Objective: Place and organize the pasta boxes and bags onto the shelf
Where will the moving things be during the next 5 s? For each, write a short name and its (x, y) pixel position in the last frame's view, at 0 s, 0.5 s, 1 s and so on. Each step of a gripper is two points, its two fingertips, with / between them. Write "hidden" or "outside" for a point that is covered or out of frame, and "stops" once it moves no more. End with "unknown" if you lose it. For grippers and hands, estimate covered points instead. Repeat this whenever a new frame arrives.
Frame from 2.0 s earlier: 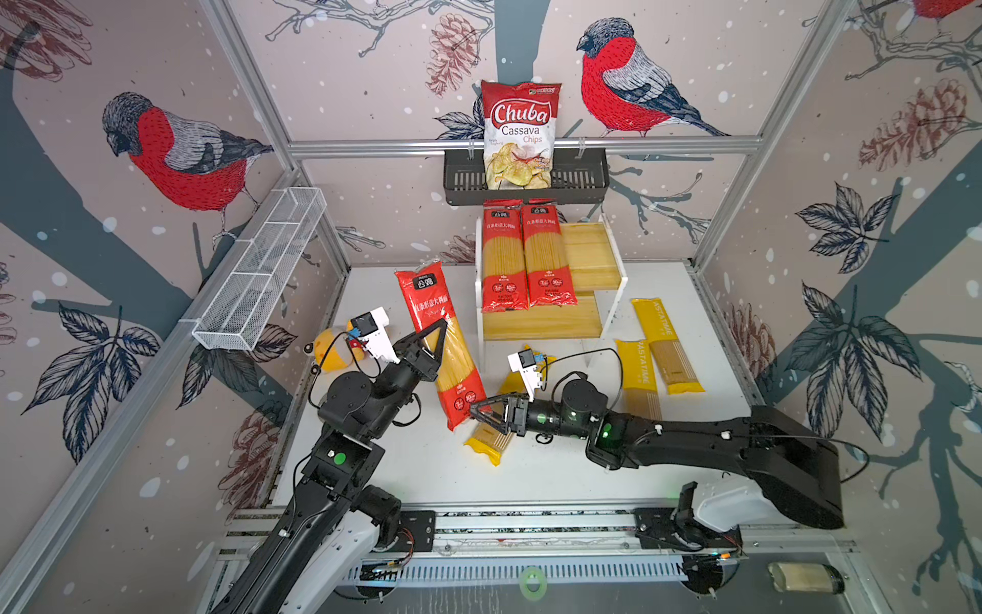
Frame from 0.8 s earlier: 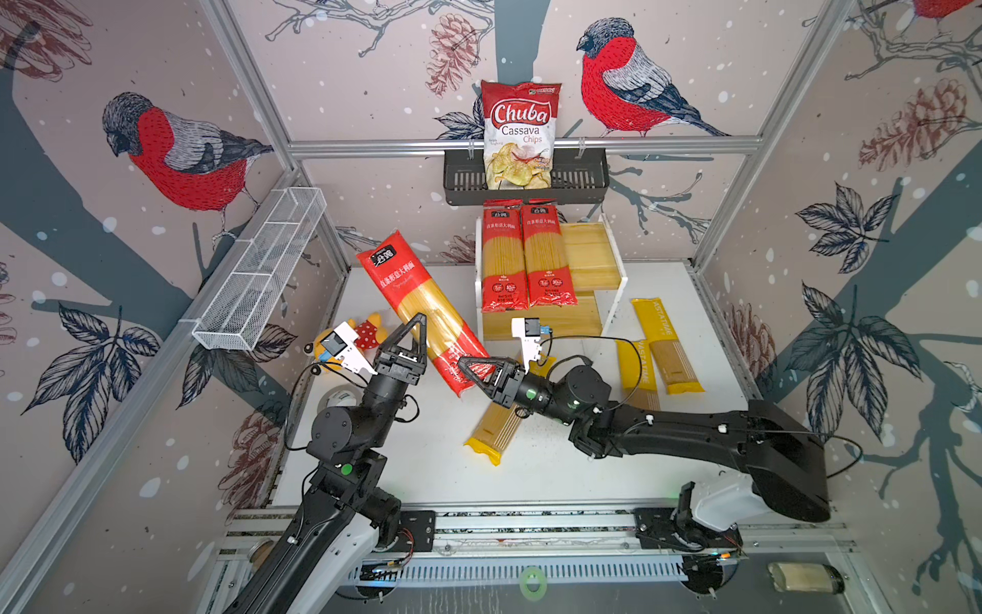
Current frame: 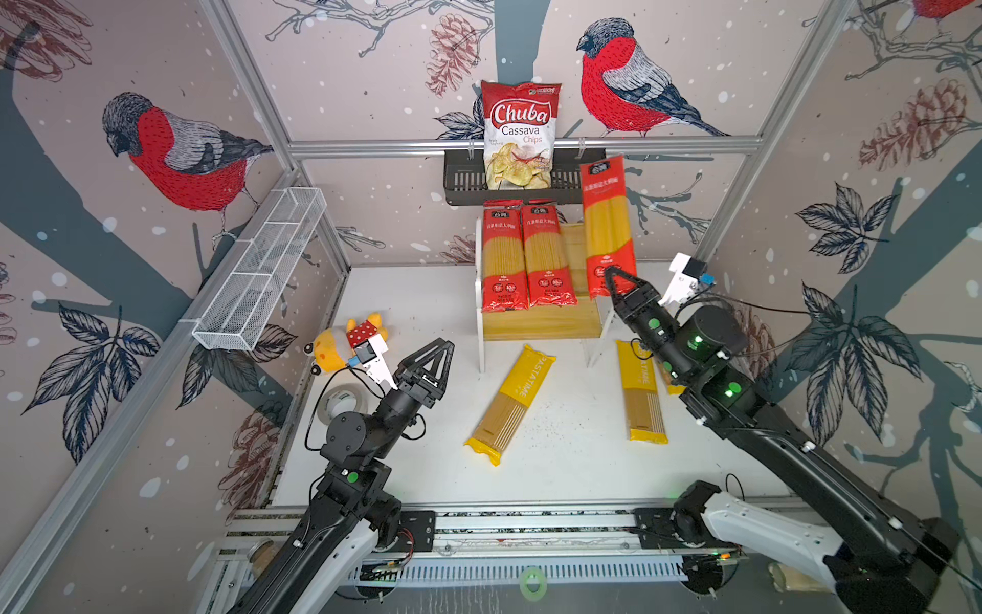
red spaghetti bag: (608, 227) (588, 252) stops
left gripper: (440, 339)/(454, 345) (453, 358)/(466, 364) (456, 358)/(469, 364) (456, 364)/(470, 370) (464, 382)/(478, 387) (485, 411)/(479, 436) (495, 422)/(490, 446) (517, 433)/(506, 458) (509, 423)/(497, 449) (501, 415)/(492, 441) (506, 417)/(495, 441)
right gripper: (609, 267)/(605, 275) (598, 279)/(592, 286) (598, 275)/(592, 282) (598, 297)/(594, 310) (571, 349)/(574, 369) (534, 400)/(540, 418) (526, 404)/(534, 420) (541, 406)/(549, 423) (556, 405)/(566, 422) (548, 406)/(559, 423) (534, 408)/(542, 422)

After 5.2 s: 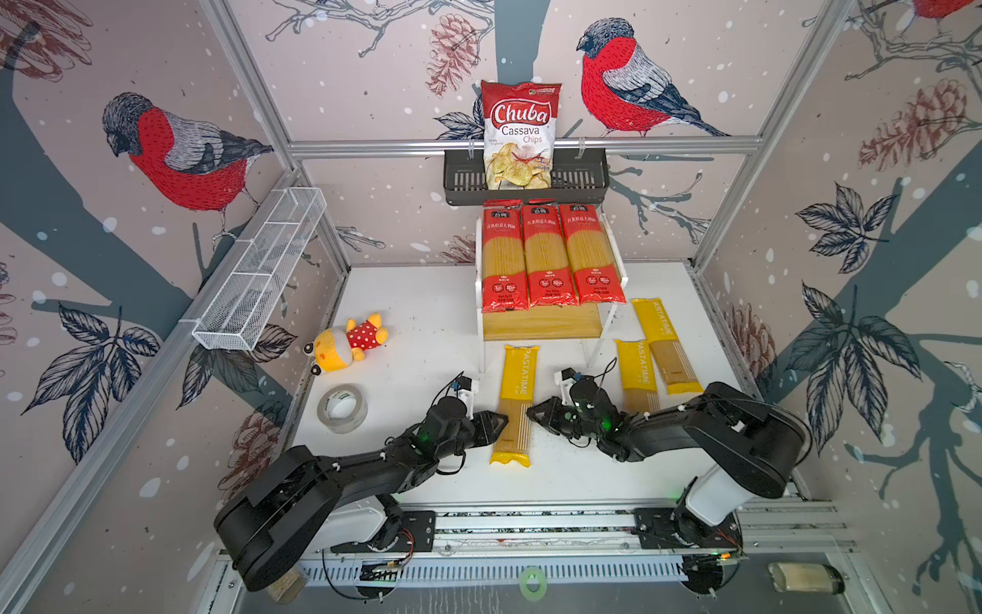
yellow spaghetti bag: (516, 405) (516, 404) (517, 403) (518, 407) (519, 413) (519, 404) (513, 388) (515, 379) (512, 366) (518, 348) (521, 328)
left gripper: (508, 418)/(496, 441) (508, 419)/(497, 442) (509, 420)/(498, 443) (502, 409)/(491, 434) (490, 390)/(477, 418) (489, 382)/(474, 408) (511, 375)/(503, 388) (512, 366)/(505, 380) (510, 354)/(504, 367) (512, 336)/(506, 350) (502, 334)/(494, 352)
right gripper: (528, 408)/(535, 422) (526, 409)/(534, 422) (522, 407)/(531, 421) (521, 410)/(528, 422) (522, 415)/(525, 423) (524, 409)/(527, 416) (519, 394)/(520, 402) (526, 397)/(529, 407) (529, 406)/(536, 421) (528, 399)/(531, 410) (527, 376)/(528, 385)

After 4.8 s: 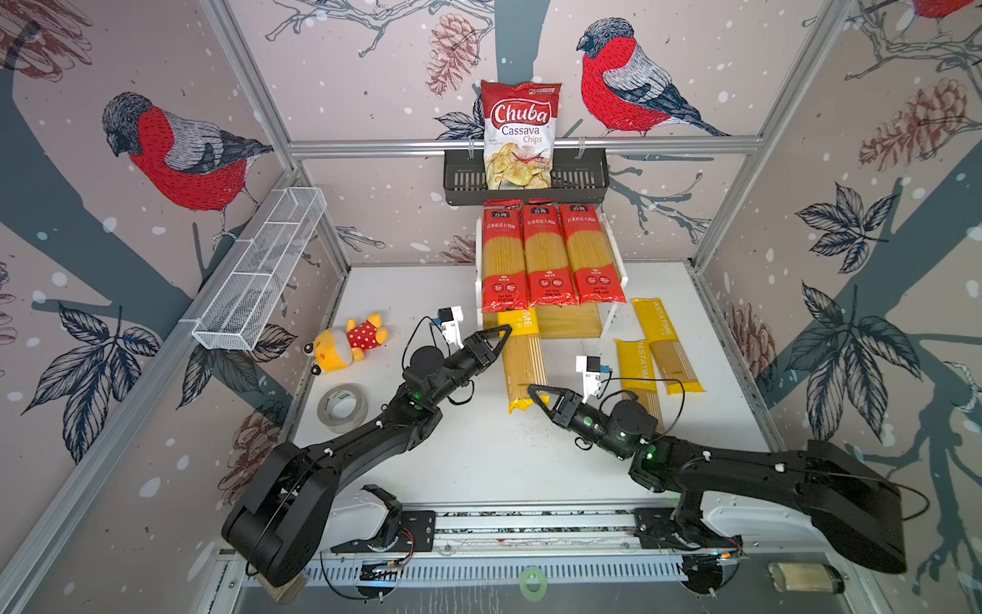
yellow spaghetti bag: (522, 338) (518, 311) (503, 296) stops
yellow spaghetti bag: (640, 391) (640, 391) (640, 391) (640, 391) (640, 391) (640, 391) (622, 397) (592, 409) (587, 417) stops
left gripper: (511, 325)/(505, 339) (484, 352)/(475, 377) (473, 382)/(463, 408) (475, 386)/(466, 412) (512, 414)/(500, 447) (541, 426)/(529, 458) (540, 420)/(529, 456) (544, 418)/(532, 452) (557, 420)/(546, 449) stops
right gripper: (529, 385)/(531, 394) (520, 358)/(522, 366) (504, 339)/(506, 348) (500, 338)/(502, 348) (544, 368)/(551, 386) (617, 390)/(622, 405) (601, 406)/(606, 421) (575, 412)/(580, 428) (613, 401)/(619, 416) stops

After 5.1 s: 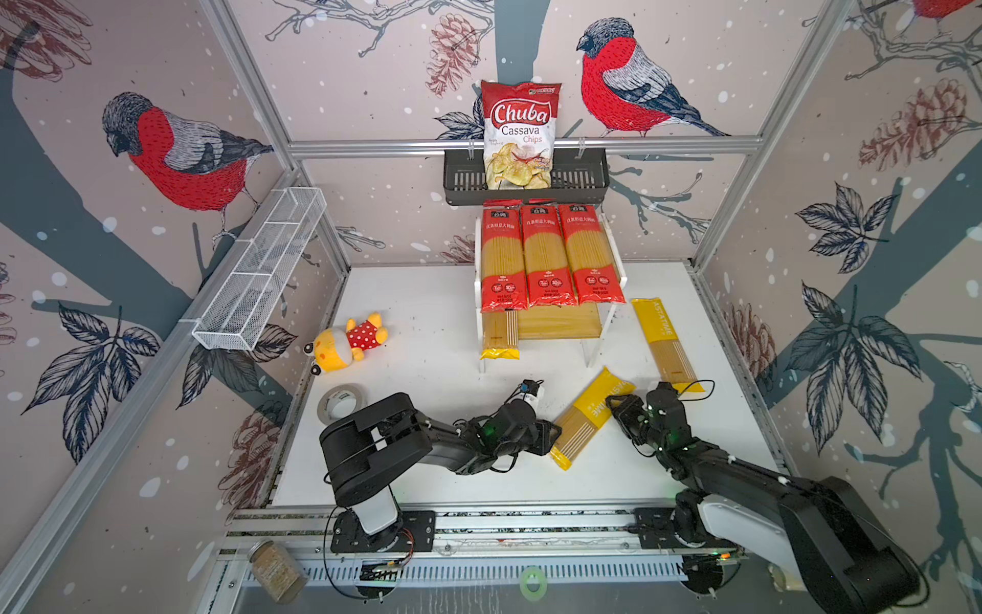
yellow spaghetti bag: (588, 418) (584, 423) (585, 419) (588, 413) (589, 405) (566, 411) (539, 414) (529, 411) (525, 387) (529, 378) (537, 375)
left gripper: (562, 427)/(551, 450) (564, 428)/(550, 450) (551, 421)/(549, 437) (536, 411)/(547, 423) (528, 404)/(543, 418) (531, 402)/(546, 422) (528, 403)/(544, 419) (530, 408)/(537, 416) (530, 383)/(534, 389) (533, 370)/(537, 375) (534, 365)/(539, 370)
right gripper: (606, 398)/(612, 411) (604, 399)/(608, 410) (603, 393)/(605, 403) (603, 386)/(603, 395) (600, 382)/(600, 391) (575, 390)/(577, 398) (549, 390)/(548, 399) (551, 390)/(546, 399) (569, 400)/(557, 411) (565, 411)/(556, 420) (562, 410)/(558, 418)

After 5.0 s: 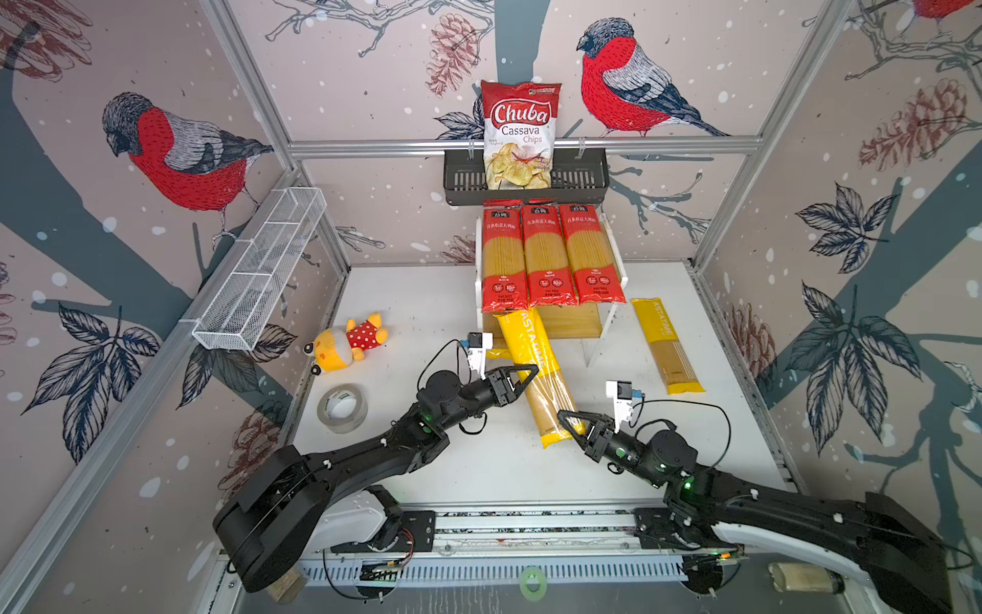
yellow spaghetti bag: (537, 375) (575, 338) (543, 312) (542, 308) (541, 305) (540, 295) stops
left gripper: (534, 365)/(539, 370) (509, 362)/(519, 367) (502, 385)/(488, 418) (502, 388)/(487, 420) (505, 393)/(488, 425) (505, 397)/(488, 428) (524, 409)/(504, 439) (536, 415)/(513, 447) (545, 419)/(520, 453) stops
right gripper: (562, 410)/(558, 418) (585, 376)/(582, 384) (549, 345)/(548, 353) (550, 346)/(548, 355) (553, 351)/(551, 360) (550, 341)/(547, 349) (544, 356)/(546, 369) (593, 363)/(598, 377) (655, 365)/(663, 381) (651, 368)/(658, 382) (640, 384)/(646, 398)

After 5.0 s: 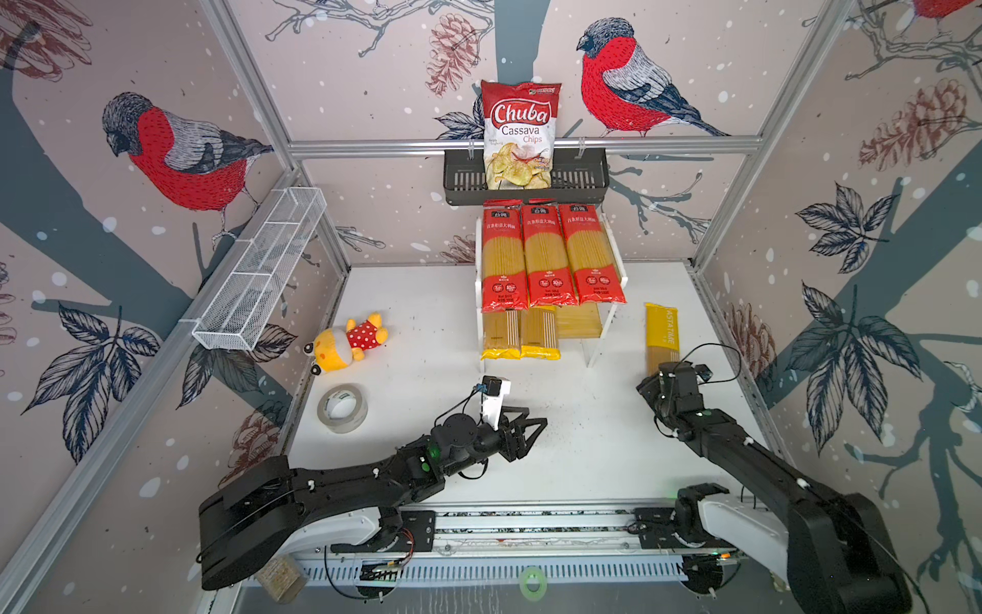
yellow spaghetti bag: (663, 352) (663, 355) (657, 348) (643, 364) (608, 388) (594, 399) (592, 402) (592, 402) (592, 402) (594, 404) (598, 410)
right gripper: (640, 384)/(646, 398) (654, 350)/(661, 365) (631, 362)/(638, 376) (612, 387)/(618, 401) (573, 411)/(580, 426) (563, 414)/(570, 430) (577, 403)/(582, 420) (591, 393)/(597, 408) (606, 382)/(611, 396) (615, 382)/(620, 394) (621, 381)/(623, 394)

